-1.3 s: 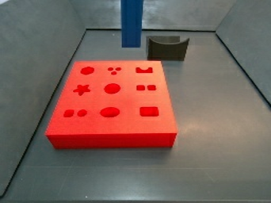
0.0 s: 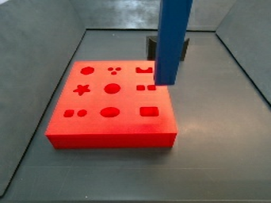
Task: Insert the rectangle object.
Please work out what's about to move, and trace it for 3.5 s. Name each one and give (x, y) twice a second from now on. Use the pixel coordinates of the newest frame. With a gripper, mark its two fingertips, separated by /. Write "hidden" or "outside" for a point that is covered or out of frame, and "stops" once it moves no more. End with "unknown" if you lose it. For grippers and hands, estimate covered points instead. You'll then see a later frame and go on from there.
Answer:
blue rectangular peg: (171, 36) (176, 45) (175, 50) (166, 58) (152, 69) (156, 72) (160, 74) (153, 79)
robot gripper: outside (163, 16)/(199, 14) (162, 27)/(198, 26) (153, 39)/(188, 38) (140, 52)/(172, 52) (143, 55)/(175, 56) (149, 59)/(180, 59) (141, 64)/(171, 65)

